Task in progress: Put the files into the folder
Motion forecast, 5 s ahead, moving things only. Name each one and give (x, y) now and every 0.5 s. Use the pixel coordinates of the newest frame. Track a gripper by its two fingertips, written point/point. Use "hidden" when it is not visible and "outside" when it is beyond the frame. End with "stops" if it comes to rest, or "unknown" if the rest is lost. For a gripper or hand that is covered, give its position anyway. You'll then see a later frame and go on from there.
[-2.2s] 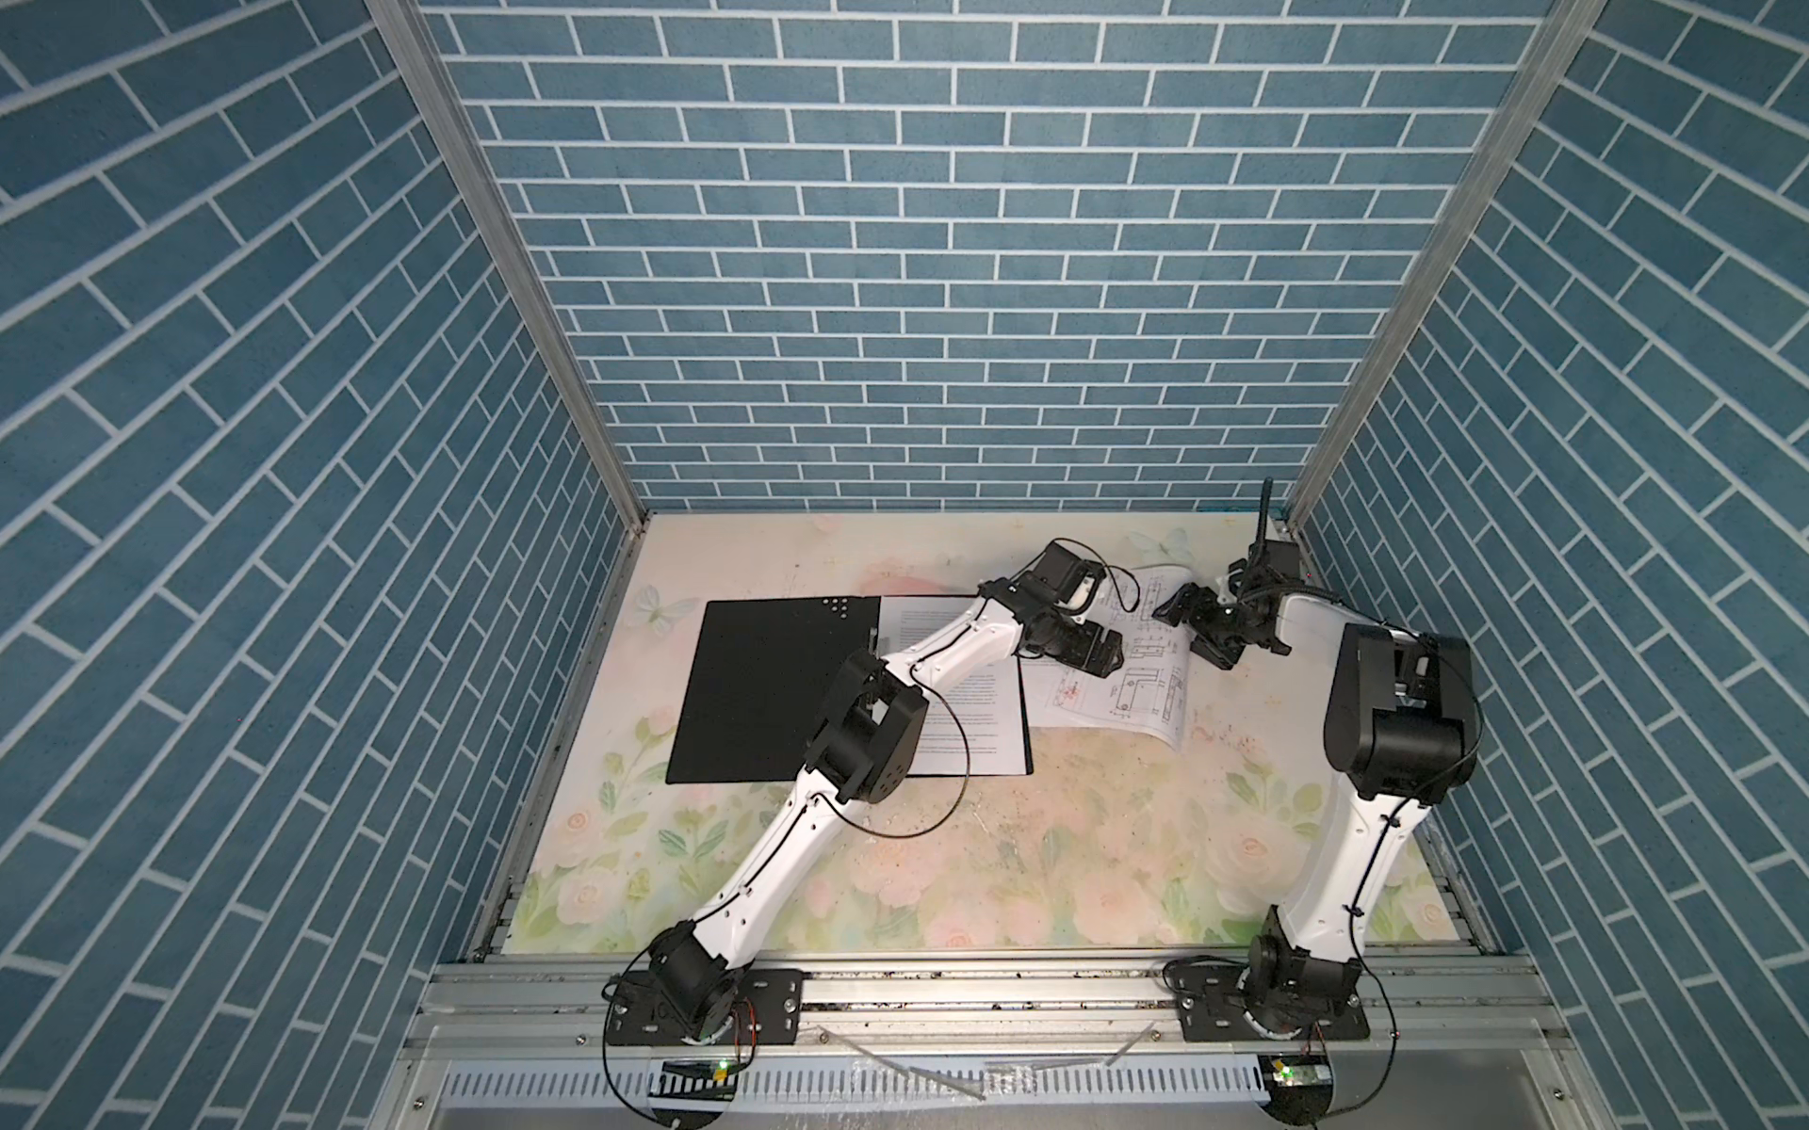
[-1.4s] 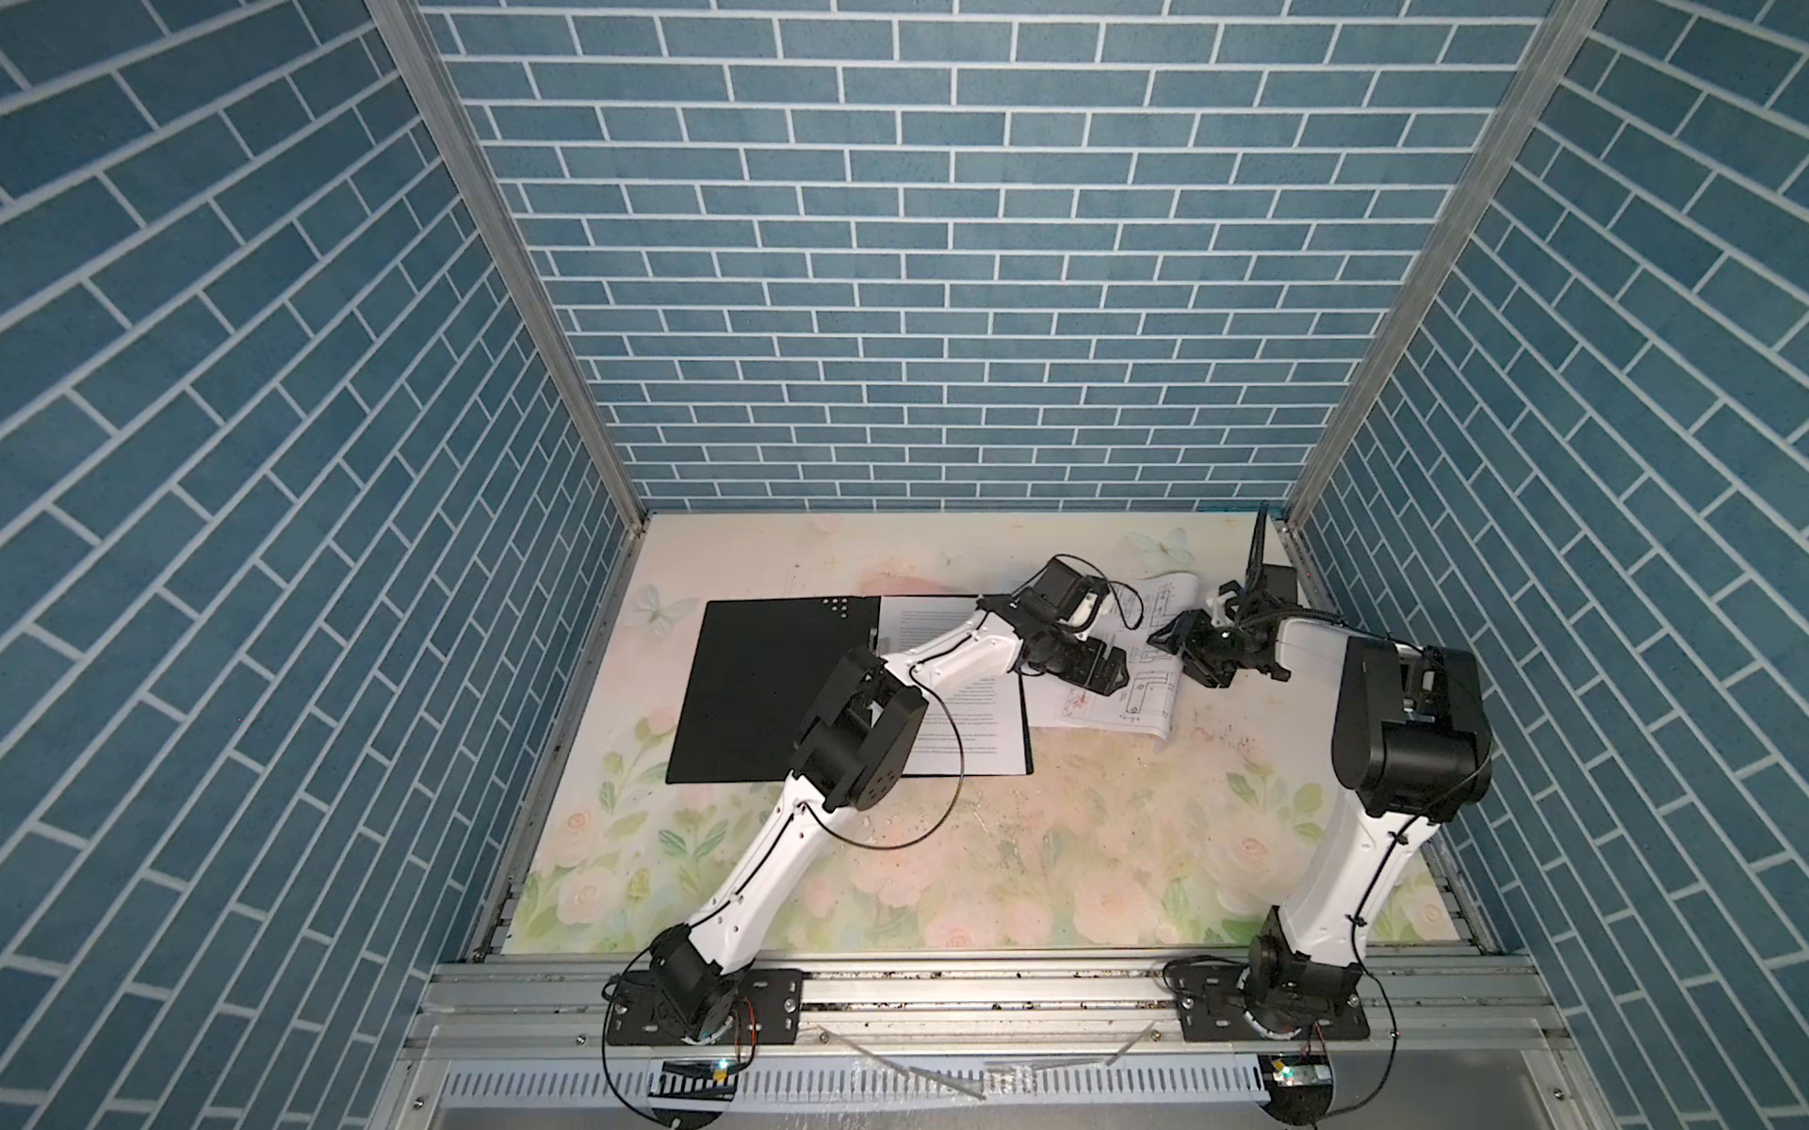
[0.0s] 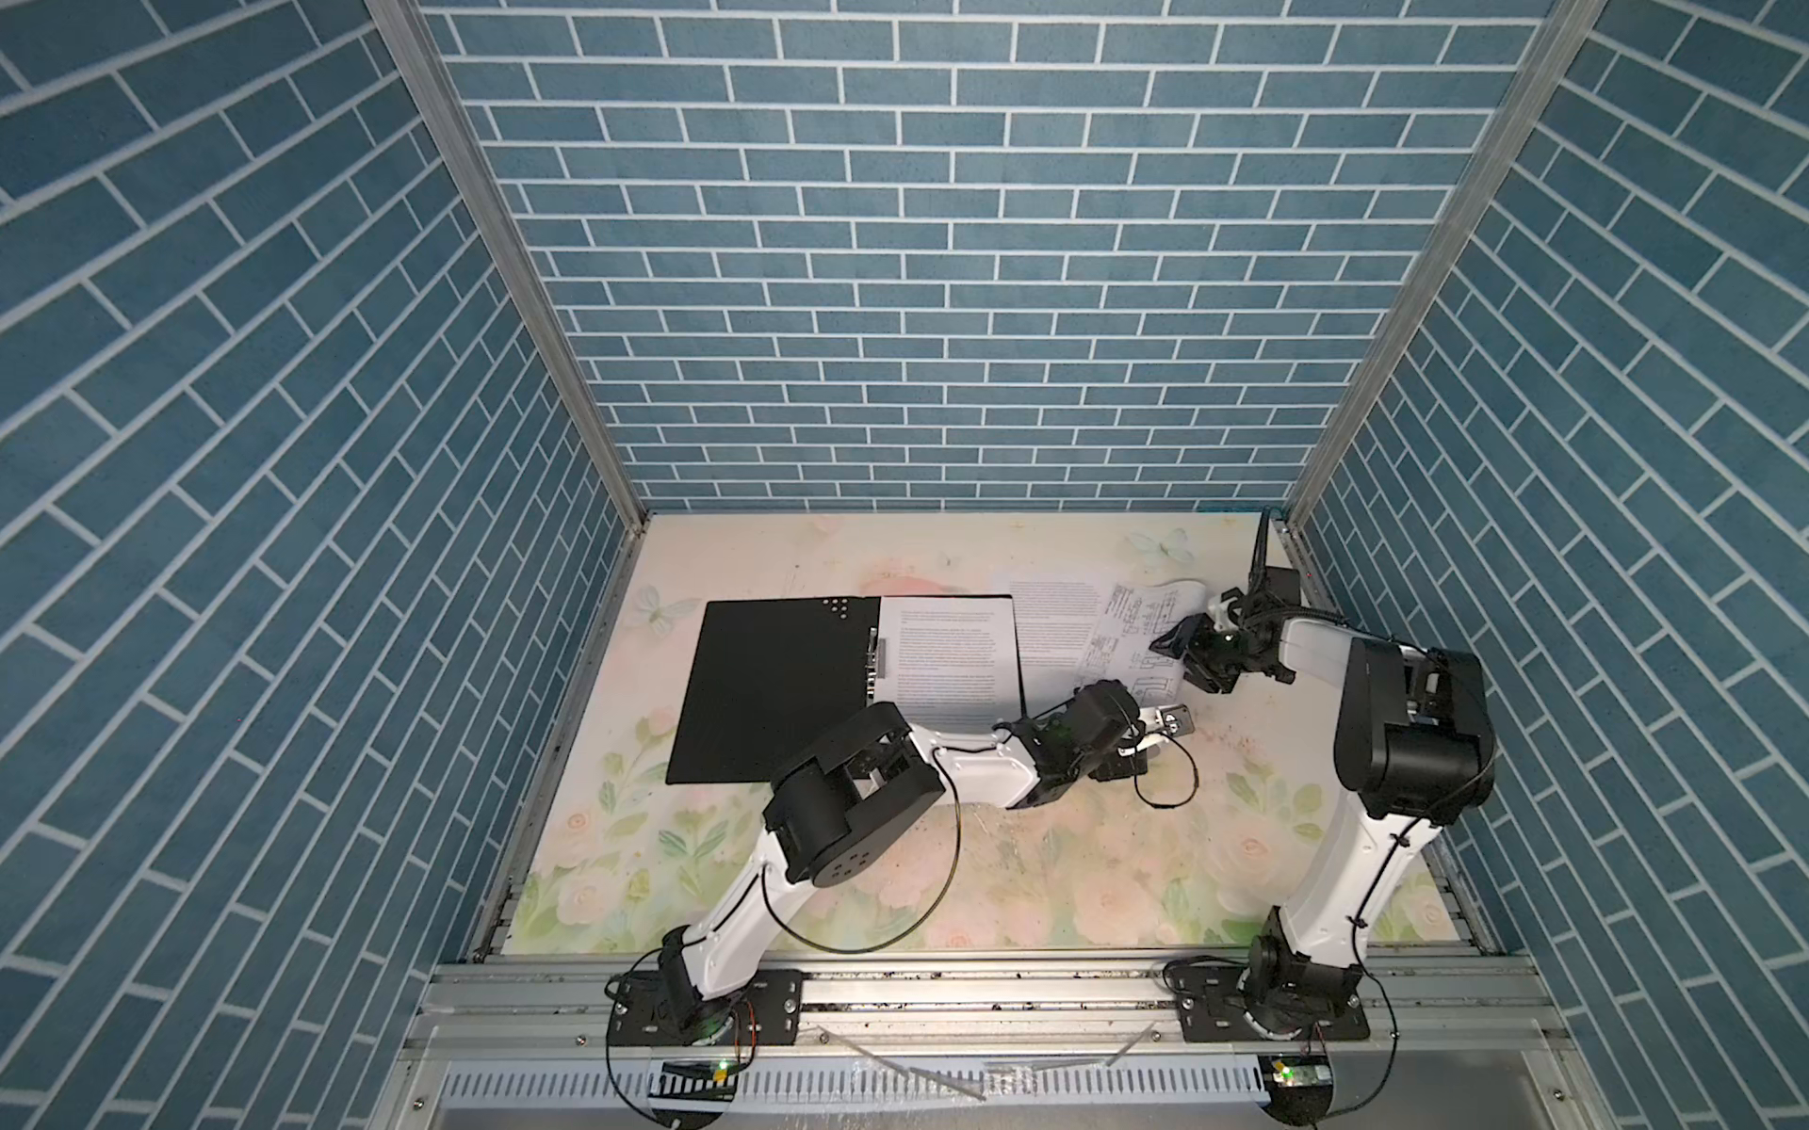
paper sheet with technical drawings: (1134, 655) (1134, 655) (1134, 655) (1134, 657) (1134, 658) (1145, 665) (1152, 673) (1156, 677) (1160, 679) (1170, 676) (1179, 655)
robot's left gripper: (1124, 689)/(1141, 742) (1126, 709)/(1133, 753) (1127, 710)/(1132, 738) (1126, 705)/(1128, 718) (1130, 702)/(1132, 707) (1128, 706)/(1129, 709) (1132, 711)/(1133, 713) (1135, 717)/(1136, 720) (1142, 721)/(1144, 729) (1142, 688)/(1161, 752) (1103, 674)/(1142, 738)
robot's right gripper: (1153, 648)/(1173, 669) (1153, 649)/(1173, 671) (1153, 650)/(1173, 671) (1153, 651)/(1171, 672) (1151, 648)/(1173, 674) (1178, 655)/(1202, 692) (1190, 666)/(1204, 693) (1199, 661)/(1207, 678) (1207, 670)/(1207, 671) (1213, 671)/(1214, 672) (1230, 630)/(1231, 630)

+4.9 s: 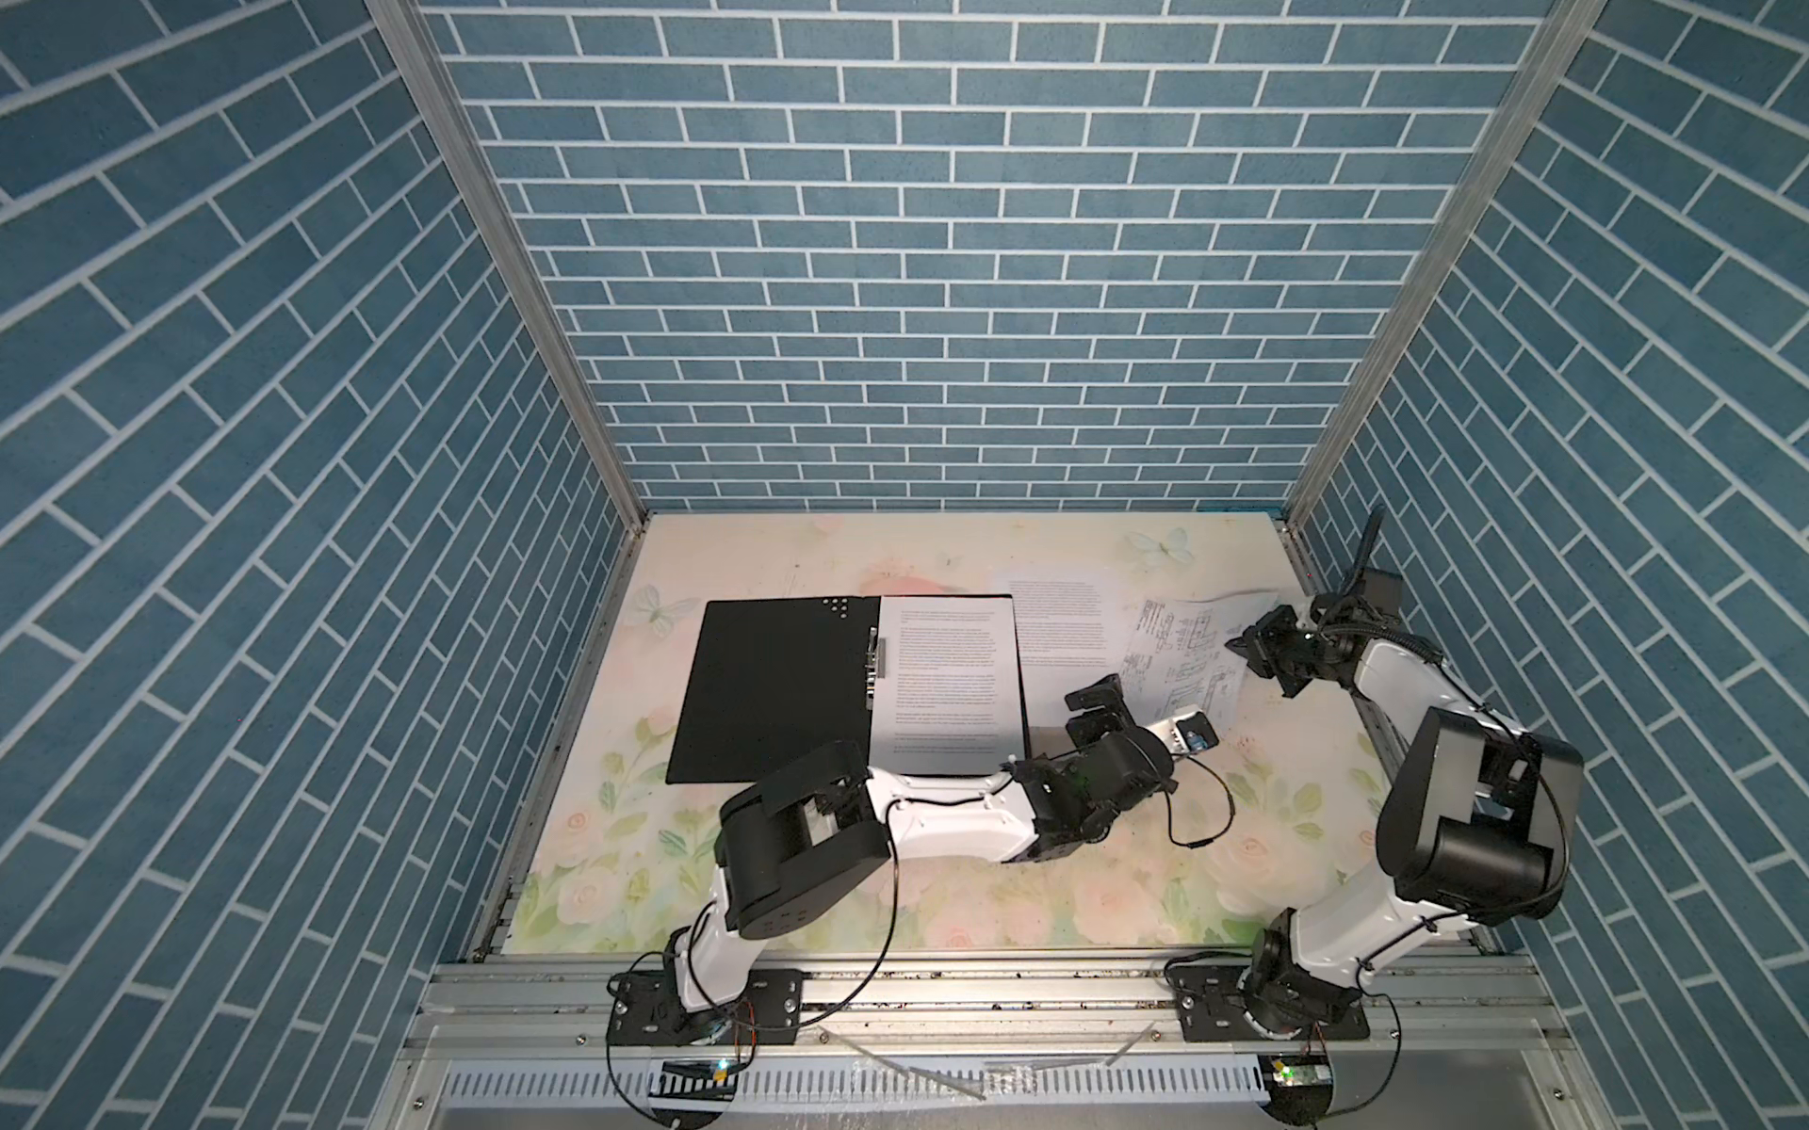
paper sheet with technical drawings: (1187, 667) (1145, 610) (1076, 571) (990, 586) (990, 693) (979, 685) (969, 682) (961, 681) stops
robot's left gripper: (1115, 677)/(1149, 742) (1013, 647)/(1072, 695) (858, 636)/(931, 645) (796, 672)/(867, 664) (818, 699)/(886, 690) (842, 743)/(905, 730) (859, 742)/(918, 726) stops
robot's right gripper: (1228, 644)/(1228, 645) (1190, 592)/(1190, 593) (1031, 521)/(1032, 521) (1038, 552)/(1039, 553) (1029, 665)/(1030, 666) (1022, 662)/(1023, 662) (1013, 657)/(1013, 658) (1001, 659)/(1002, 659) (994, 654)/(995, 654) stops

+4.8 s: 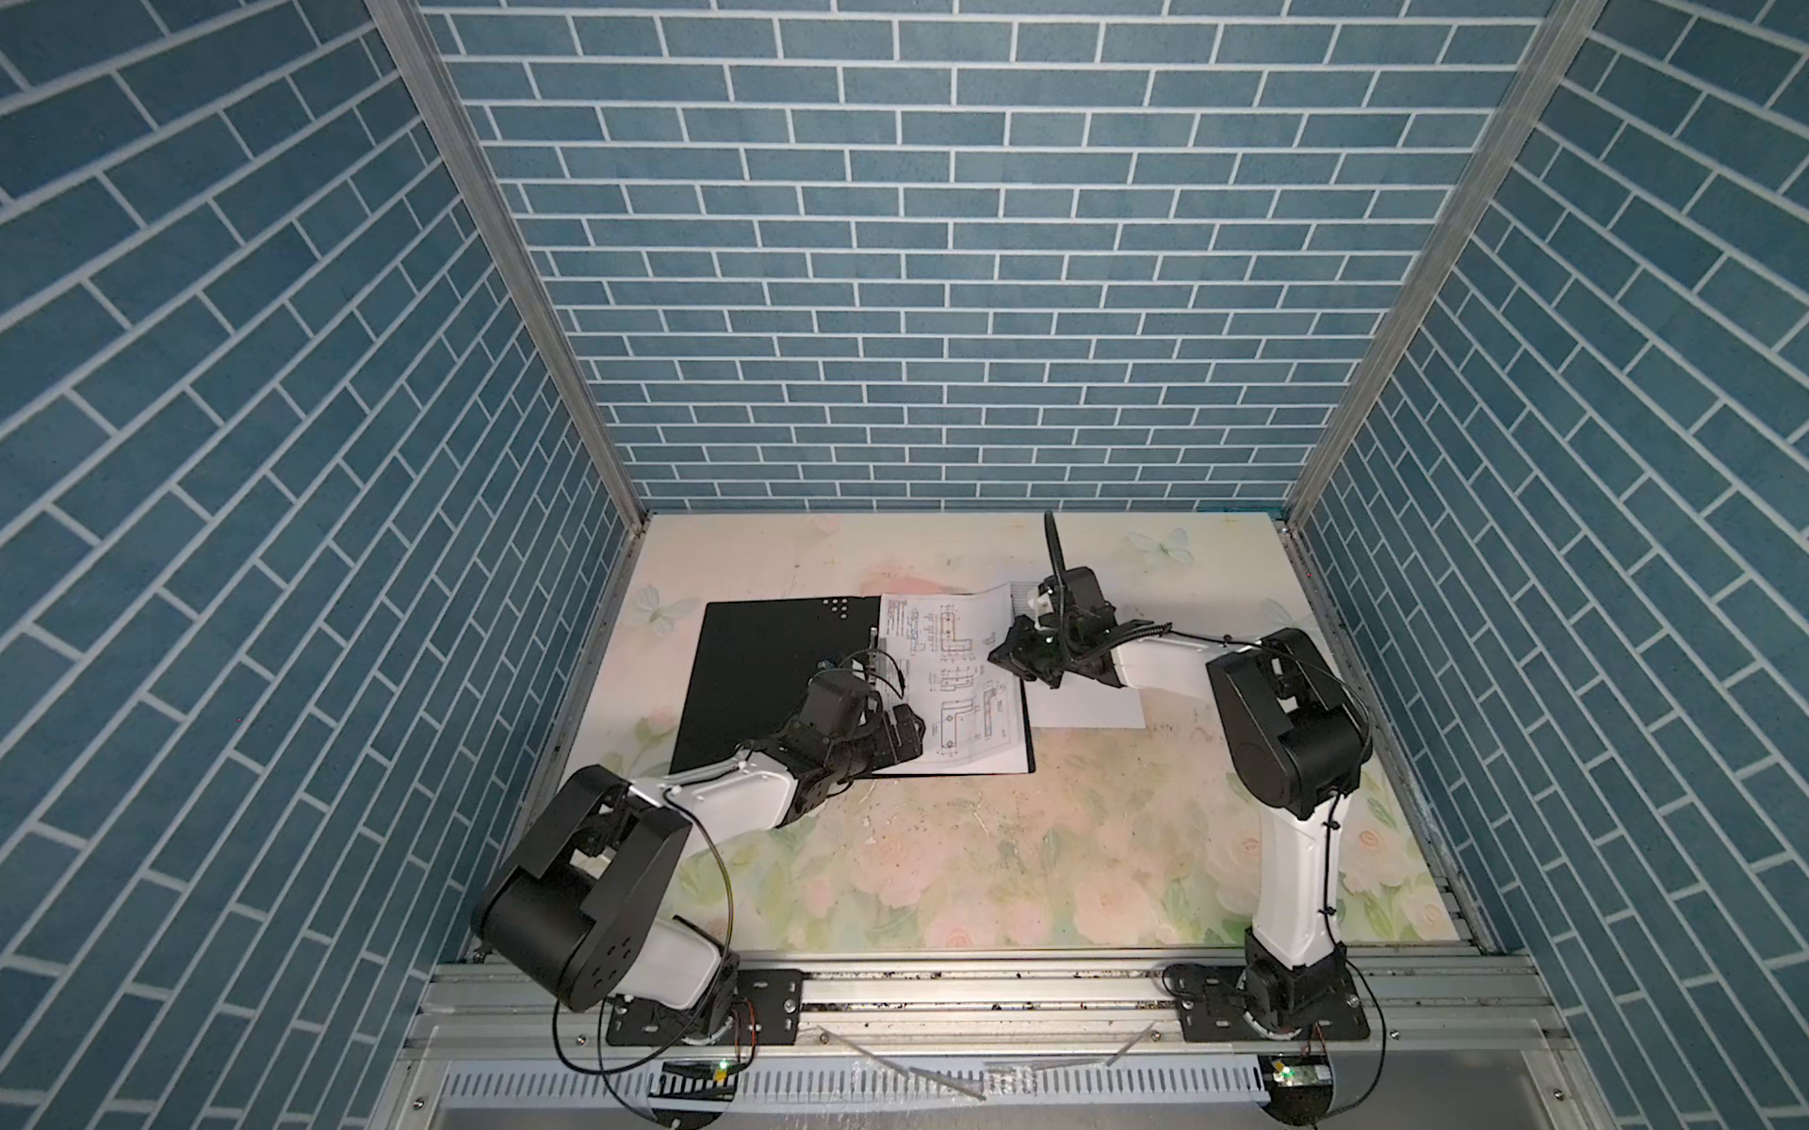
robot's left gripper: (865, 745)/(923, 727) (848, 751)/(909, 733) (848, 711)/(912, 697) (874, 642)/(941, 638) (947, 582)/(1007, 587) (976, 574)/(1032, 579) (985, 588)/(1039, 591) (993, 589)/(1045, 588) (1014, 598)/(1067, 598) (1014, 600)/(1067, 602) (998, 588)/(1052, 589)
robot's right gripper: (989, 656)/(989, 657) (987, 648)/(1015, 666) (1036, 639)/(1076, 653) (1058, 615)/(1103, 622) (1105, 633)/(1160, 648) (1110, 646)/(1163, 664) (1109, 650)/(1160, 670) (1112, 654)/(1161, 675) (1116, 660)/(1164, 684) (1114, 660)/(1158, 684) (1082, 651)/(1121, 673)

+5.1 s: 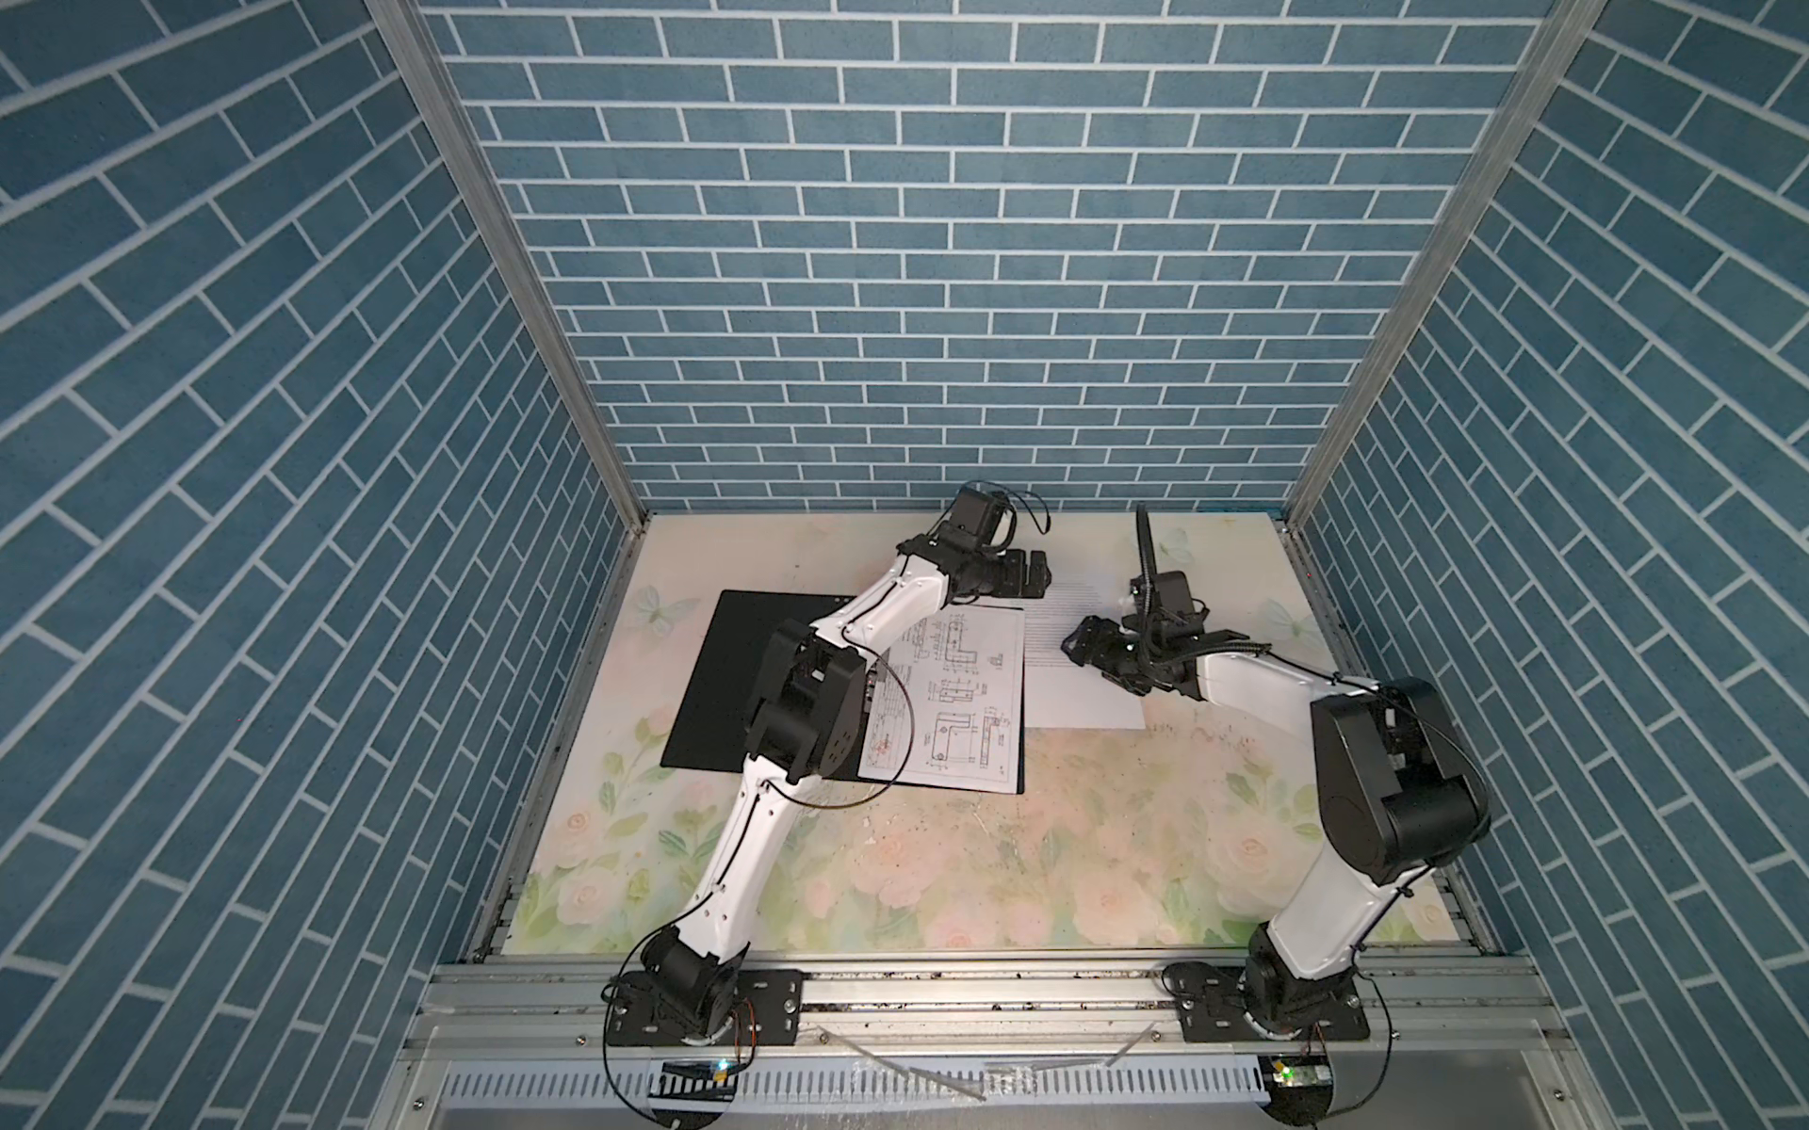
paper sheet with technical drawings: (944, 695) (944, 695) (941, 693) (921, 692) (906, 694) stops
open black folder: (854, 689) (854, 689) (849, 689) (826, 691) (810, 694) stops
robot's left gripper: (993, 576)/(1048, 576) (937, 565)/(994, 561) (914, 579)/(971, 573) (890, 590)/(947, 582) (888, 592)/(945, 580) (944, 615)/(1003, 607) (981, 650)/(1041, 644) (985, 666)/(1045, 660) (994, 674)/(1053, 670) (1002, 676)/(1061, 673) (1008, 681)/(1068, 681)
robot's right gripper: (1065, 644)/(1103, 665) (1013, 640)/(1046, 662) (992, 630)/(1023, 651) (968, 625)/(999, 646) (946, 627)/(976, 647) (1011, 621)/(1053, 642) (1105, 628)/(1151, 651) (1095, 650)/(1135, 671) (1090, 656)/(1126, 677) (1085, 673)/(1118, 695) (1089, 692)/(1129, 718)

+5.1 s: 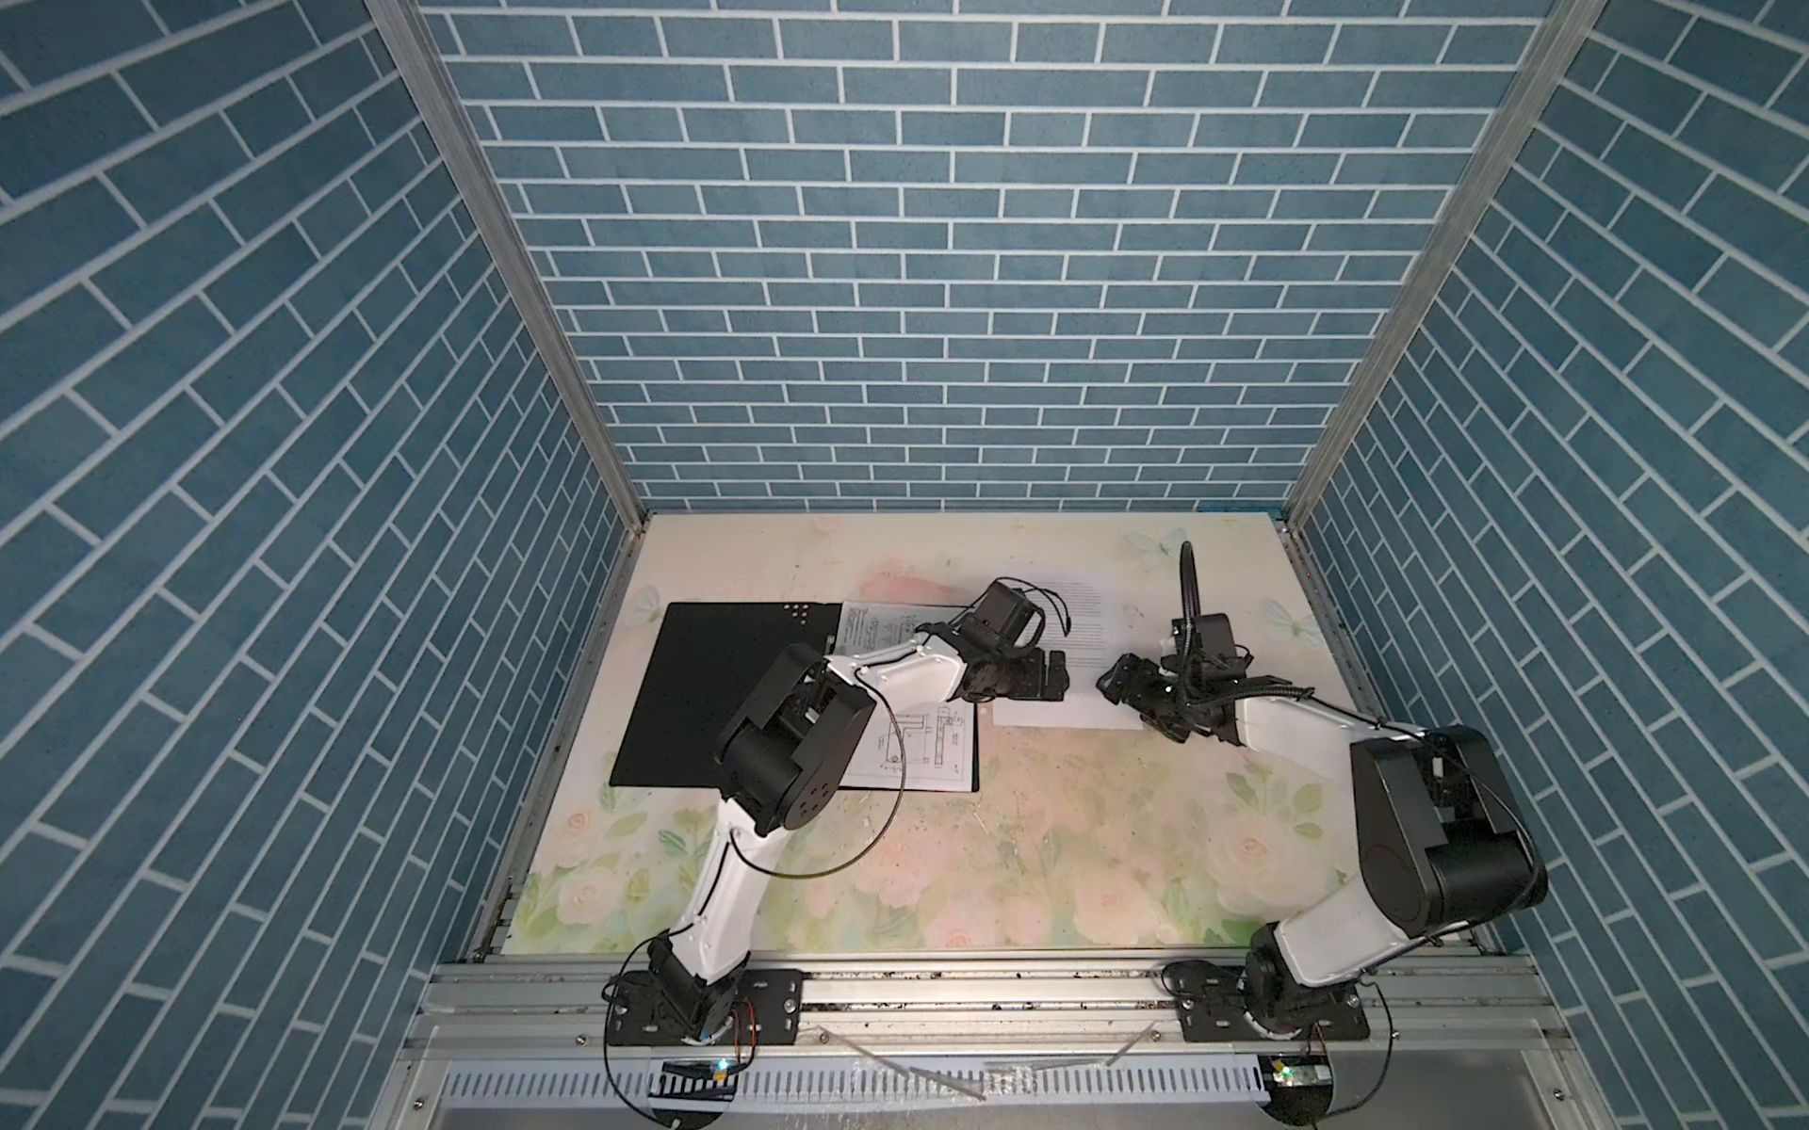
robot's right gripper: (1100, 682)/(1142, 709) (1103, 633)/(1145, 656) (1093, 607)/(1131, 627) (1088, 614)/(1124, 633) (1087, 615)/(1124, 633) (1080, 626)/(1112, 644) (1075, 637)/(1104, 657) (1074, 634)/(1100, 657) (1067, 635)/(1092, 659) stops

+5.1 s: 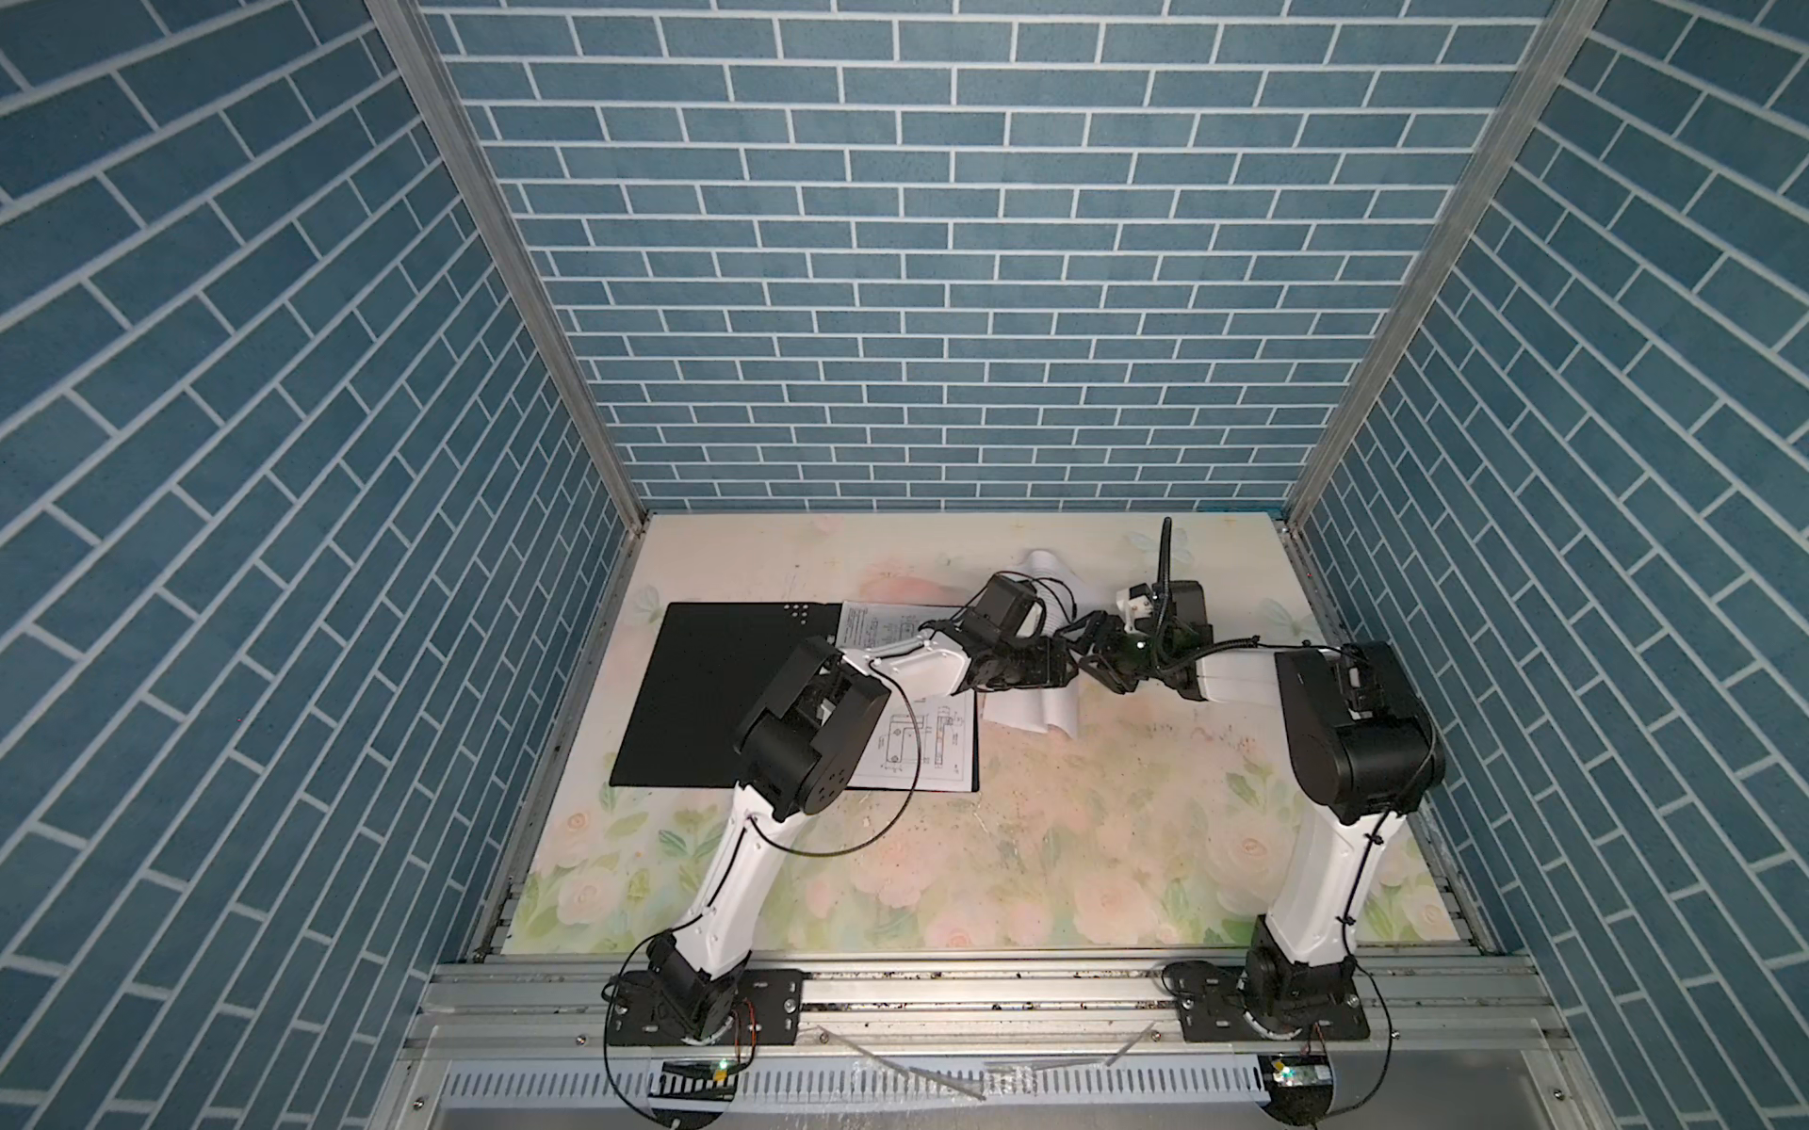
robot's right gripper: (1054, 636)/(1077, 662) (1055, 636)/(1078, 664) (1081, 644)/(1106, 677) (1075, 631)/(1096, 660) (1071, 622)/(1085, 648) (1071, 623)/(1079, 647) (1072, 634)/(1077, 653) (1073, 640)/(1076, 652) (1075, 652)/(1076, 655) (1085, 640)/(1085, 641) (1098, 615)/(1098, 615)

